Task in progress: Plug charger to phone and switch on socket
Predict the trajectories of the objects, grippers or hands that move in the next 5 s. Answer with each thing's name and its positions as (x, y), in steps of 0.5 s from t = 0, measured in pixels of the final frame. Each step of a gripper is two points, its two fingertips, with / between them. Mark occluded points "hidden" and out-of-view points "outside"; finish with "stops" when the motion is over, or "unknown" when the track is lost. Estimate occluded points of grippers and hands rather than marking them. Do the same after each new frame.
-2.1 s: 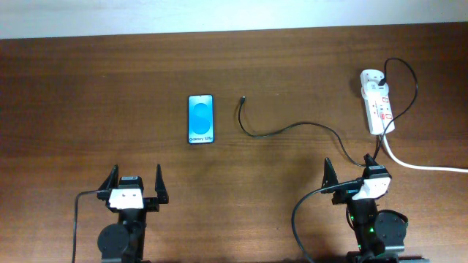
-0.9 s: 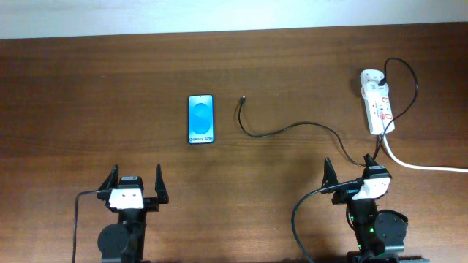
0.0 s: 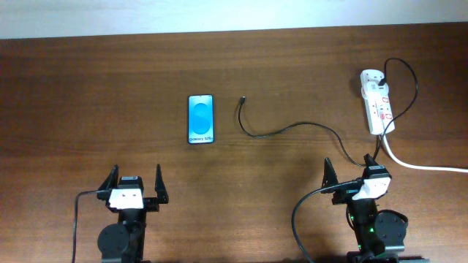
robot's left gripper: (118, 168)/(157, 166) (117, 168)/(157, 166) (123, 162)/(164, 164) (130, 159)/(169, 164) (133, 155)/(171, 161) (146, 123)/(182, 133) (153, 106)/(187, 117) (153, 90)/(186, 98) (148, 79)/(181, 85) (171, 84)/(205, 88) (175, 97)/(207, 98)

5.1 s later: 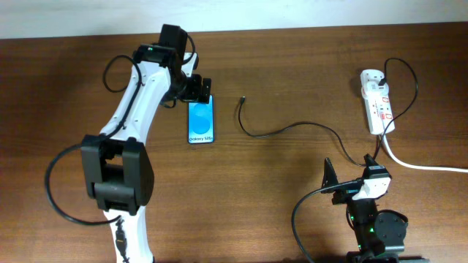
blue Galaxy phone: (200, 119) (200, 119) (200, 119) (199, 119) (199, 116) (200, 107) (214, 107) (229, 113) (234, 104) (229, 105) (202, 114)
robot's left gripper: (176, 98)/(208, 99) (182, 110)/(213, 110) (185, 113)/(215, 115) (187, 117)/(217, 117) (188, 117)/(212, 118) (189, 103)/(214, 103) (204, 104)/(228, 99) (222, 117)/(242, 101) (233, 114)/(245, 88) (229, 117)/(241, 92) (182, 125)/(199, 107)
robot's right gripper: (327, 159)/(365, 155) (327, 159)/(365, 155) (327, 159)/(365, 155) (327, 159)/(365, 155) (327, 159)/(365, 155) (327, 159)/(365, 155) (327, 159)/(365, 155) (327, 159)/(365, 155) (327, 159)/(365, 155) (327, 159)/(365, 155) (318, 163)/(353, 155)

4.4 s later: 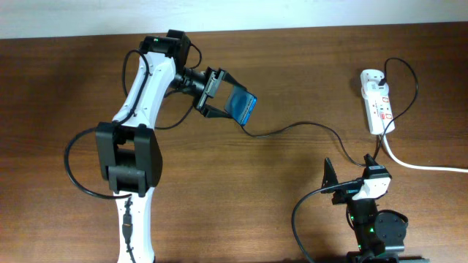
blue Galaxy phone: (235, 103) (208, 112) (184, 119) (182, 115) (206, 108) (217, 108) (227, 110) (230, 112) (242, 101) (267, 90) (301, 91)
robot's left gripper: (233, 114)/(245, 88) (188, 125)/(205, 107) (171, 123)/(189, 107) (172, 123)/(186, 102) (199, 118)/(210, 95) (217, 121)/(229, 98) (221, 121)/(233, 98) (221, 121)/(233, 98) (218, 119)/(236, 89) (221, 98)/(235, 73) (228, 87)/(237, 62)
robot's right gripper: (327, 159)/(365, 155) (324, 160)/(361, 155) (296, 132)/(324, 121) (249, 92)/(269, 96) (241, 100)/(255, 109) (232, 111)/(244, 118) (234, 110)/(238, 112) (234, 110)/(234, 110) (244, 106)/(244, 107) (290, 91)/(290, 91) (306, 97)/(306, 97)

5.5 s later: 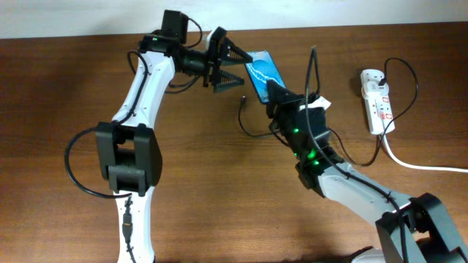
blue Galaxy phone: (267, 77) (261, 72) (256, 68) (251, 64) (221, 61) (190, 75) (172, 71) (171, 72) (174, 71) (190, 70) (206, 68)
robot's left gripper: (244, 80)/(251, 58) (252, 70)/(257, 58) (256, 60)/(256, 59) (255, 57)/(255, 56) (208, 53)/(209, 52) (193, 68)/(193, 67) (172, 64)/(172, 63) (171, 65)/(172, 65) (171, 65)/(172, 65) (184, 67)/(184, 66) (209, 59)/(209, 59)
robot's right gripper: (270, 84)/(269, 84) (257, 76)/(257, 76) (259, 74)/(259, 74) (259, 68)/(256, 79) (288, 71)/(294, 98) (271, 83)/(288, 96) (241, 101)/(251, 108) (233, 105)/(241, 110) (239, 107)/(240, 107) (268, 96)/(268, 96) (254, 127)/(254, 127)

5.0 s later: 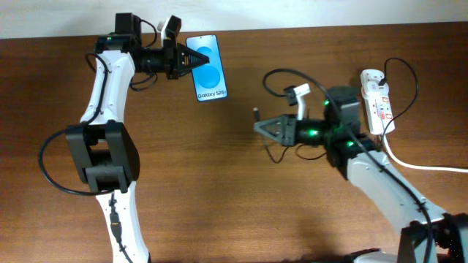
blue Galaxy phone: (206, 68) (215, 69) (223, 70) (229, 71) (227, 70) (226, 70) (229, 71) (232, 72) (232, 71) (229, 70) (228, 69)
black charger cable: (340, 140) (335, 140) (331, 140) stops
robot's left gripper: (209, 59)/(209, 59) (221, 61)/(221, 60) (229, 62)/(229, 61) (233, 63)/(233, 63) (231, 62)/(231, 62) (228, 61)/(228, 61) (231, 62)/(231, 62) (234, 63)/(234, 63) (234, 63)/(234, 62) (229, 60)/(229, 60) (229, 61)/(229, 60)
robot's right gripper: (254, 127)/(254, 127) (233, 123)/(233, 123) (230, 123)/(230, 123) (230, 123)/(230, 123) (230, 122)/(230, 122) (230, 121)/(230, 121) (230, 122)/(230, 122) (234, 121)/(234, 121) stops

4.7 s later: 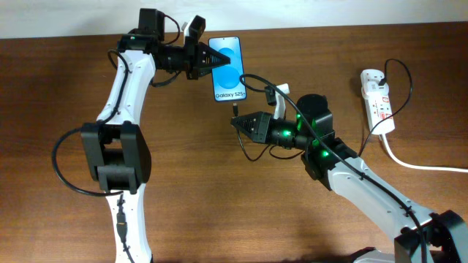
blue Galaxy phone: (227, 69) (229, 69) (230, 70) (231, 71) (232, 71) (231, 70) (227, 67) (227, 67) (235, 70) stops
robot's left gripper: (229, 60)/(229, 60) (229, 61)/(229, 60) (235, 63)/(235, 62) (235, 63)/(236, 62) (235, 63)/(235, 62) (236, 63)/(236, 63) (230, 59)/(230, 59) (229, 59)/(229, 58) (236, 62)/(236, 61) stops

